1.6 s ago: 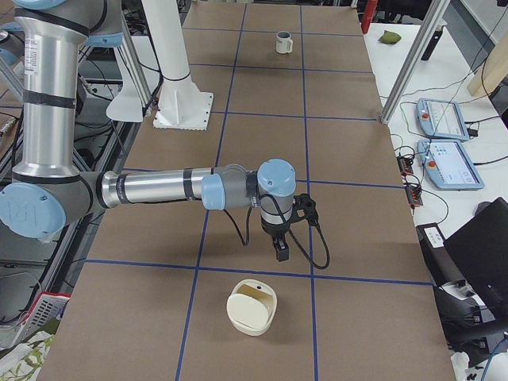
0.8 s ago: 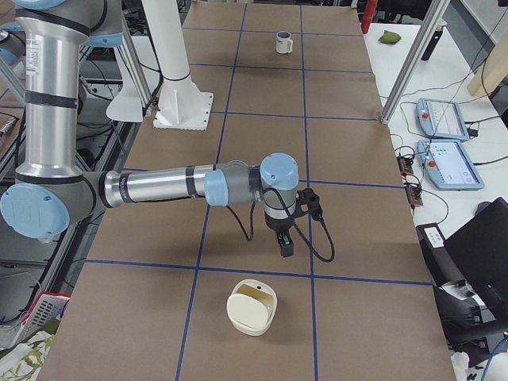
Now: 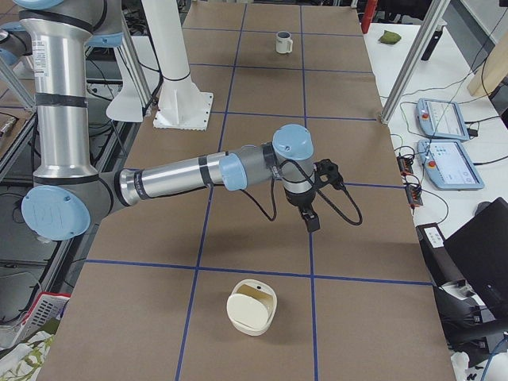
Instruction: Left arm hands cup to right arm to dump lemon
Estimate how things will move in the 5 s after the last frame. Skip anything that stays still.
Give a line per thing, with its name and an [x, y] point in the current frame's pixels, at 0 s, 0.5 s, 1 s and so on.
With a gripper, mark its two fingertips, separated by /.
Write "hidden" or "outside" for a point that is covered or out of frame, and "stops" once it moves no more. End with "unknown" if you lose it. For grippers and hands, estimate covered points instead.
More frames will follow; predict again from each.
white mug: [283, 43] [283, 43] [283, 43] [283, 43] [283, 43] [284, 43] [286, 42] [287, 42] [298, 42] [310, 45] [318, 49]
robot's left gripper: outside outside [292, 6]/[288, 11] [288, 19]/[286, 25] [286, 27]/[284, 34] [286, 31]/[284, 37] [286, 36]/[286, 37] [287, 35]/[287, 35] [296, 35]/[296, 35] [311, 34]/[311, 34] [316, 43]/[316, 43]
robot's right gripper: [298, 206]/[311, 229] [305, 190]/[322, 211] [301, 178]/[315, 197] [298, 170]/[310, 189] [298, 169]/[311, 188] [298, 169]/[311, 188] [298, 169]/[311, 188] [300, 165]/[314, 183] [311, 152]/[329, 167] [316, 141]/[334, 151] [314, 110]/[329, 118]

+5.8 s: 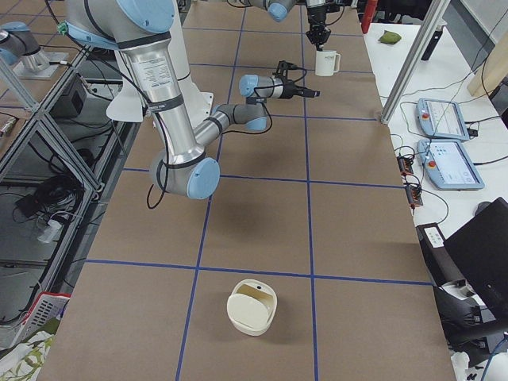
white mug: [326, 63] [321, 68] [316, 73] [310, 77] [306, 79] [303, 80] [301, 81] stops
robot's left gripper: [319, 55]/[319, 55] [312, 63]/[312, 63] [307, 67]/[307, 67] [302, 69]/[302, 69] [299, 71]/[300, 71] [297, 72]/[297, 72] [295, 72]/[295, 72] [293, 73]/[293, 73] [292, 73]/[292, 73] [290, 72]/[293, 73] [288, 62]/[297, 63]
robot's right gripper: [306, 90]/[319, 95] [299, 82]/[312, 85] [297, 81]/[309, 84] stops

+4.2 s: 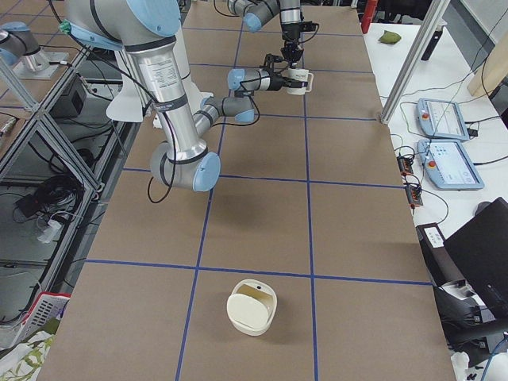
white mug: [298, 82] [299, 82] [299, 82] [307, 89] [307, 102] [303, 119] [297, 137] [278, 183] [262, 220] [252, 242] [252, 246]
yellow lemon: hidden hidden hidden hidden hidden hidden hidden hidden [259, 219] [250, 242] hidden
robot's left gripper: [291, 73]/[292, 73] [287, 69]/[294, 69] [292, 55]/[300, 56] [296, 36]/[301, 41] [302, 21]/[301, 28] [303, 4]/[299, 13] outside/[298, 8] stops
robot's right gripper: [296, 82]/[307, 85] [296, 81]/[306, 84] [297, 80]/[307, 84] [305, 86]/[314, 93] [310, 99]/[319, 107] [305, 114]/[313, 127] [293, 139]/[300, 156] [275, 173]/[282, 196] [264, 206]/[268, 231] [256, 231]/[257, 253] [259, 235]/[259, 251]

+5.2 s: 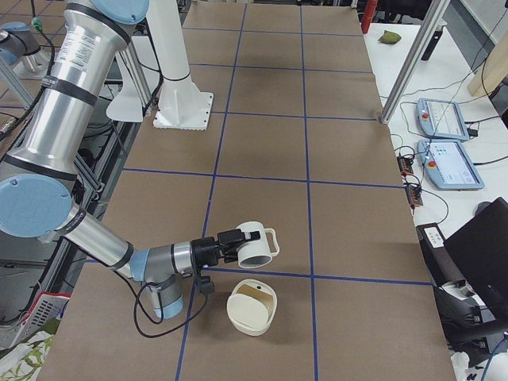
white mug: [254, 244] [255, 247] [255, 249] [253, 253] [251, 256] [252, 250] [252, 242] [258, 230] [280, 208] [300, 188] [319, 172]
robot's left gripper: [302, 0]/[298, 8] [302, 0]/[298, 8] [303, 0]/[298, 8] [303, 0]/[298, 8] [303, 0]/[298, 8] [303, 1]/[299, 8] [302, 1]/[298, 8] [302, 1]/[298, 8] [302, 2]/[298, 9] [303, 2]/[300, 9] [303, 11]/[303, 16]
robot's right gripper: [262, 235]/[262, 247] [265, 239]/[266, 243] [261, 252]/[263, 247] [259, 260]/[260, 249] [259, 260]/[260, 249] [258, 244]/[256, 245] [255, 229]/[254, 245] [257, 215]/[260, 239] [274, 199]/[282, 223] [300, 181]/[312, 200] [321, 167]/[334, 182]

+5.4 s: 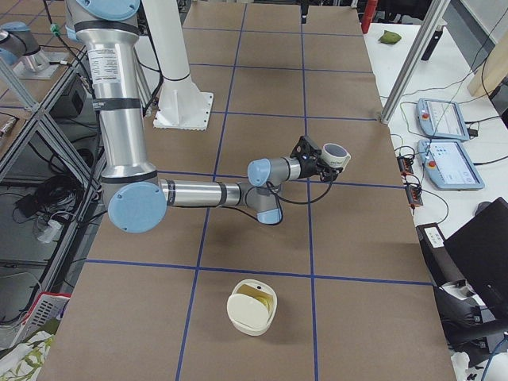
white mug: [333, 160] [326, 137] [317, 117] [304, 102] [295, 94] [289, 90] [286, 87] stops
robot's left gripper: [302, 20]/[302, 25] [297, 32]/[298, 37] [291, 41]/[293, 46] [287, 50]/[291, 55] [283, 59]/[289, 64] [282, 63]/[289, 68] [282, 69]/[289, 74] [281, 74]/[286, 77] stops
robot's right gripper: [328, 155]/[342, 169] [326, 133]/[337, 145] [315, 112]/[324, 122] [303, 97]/[309, 105] [293, 91]/[299, 98] [288, 89]/[292, 95] [287, 86]/[292, 91] stops

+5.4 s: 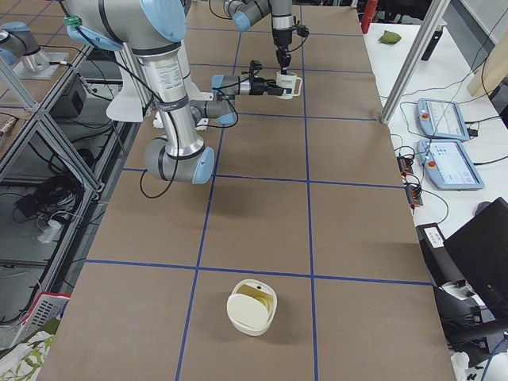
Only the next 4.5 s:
white mug: [287, 86] [289, 85] [291, 84] [294, 83] [298, 81] [303, 78] [308, 76] [306, 71] [302, 65] [298, 59]
robot's left gripper: [283, 77]/[283, 77] [284, 77]/[284, 77] [287, 75]/[287, 75] [291, 73]/[291, 73] [297, 71]/[298, 71] [303, 67]/[304, 67] [305, 66]/[305, 66] [306, 64]/[306, 64] [303, 62]/[303, 62] [296, 51]/[296, 52]
robot's right gripper: [286, 86]/[292, 91] [285, 86]/[290, 91] [276, 84]/[281, 90] [264, 82]/[270, 88] [264, 77]/[270, 86] [272, 77]/[277, 88] [290, 79]/[295, 87] [305, 80]/[309, 86] [312, 79]/[316, 82] [316, 83]/[319, 83]

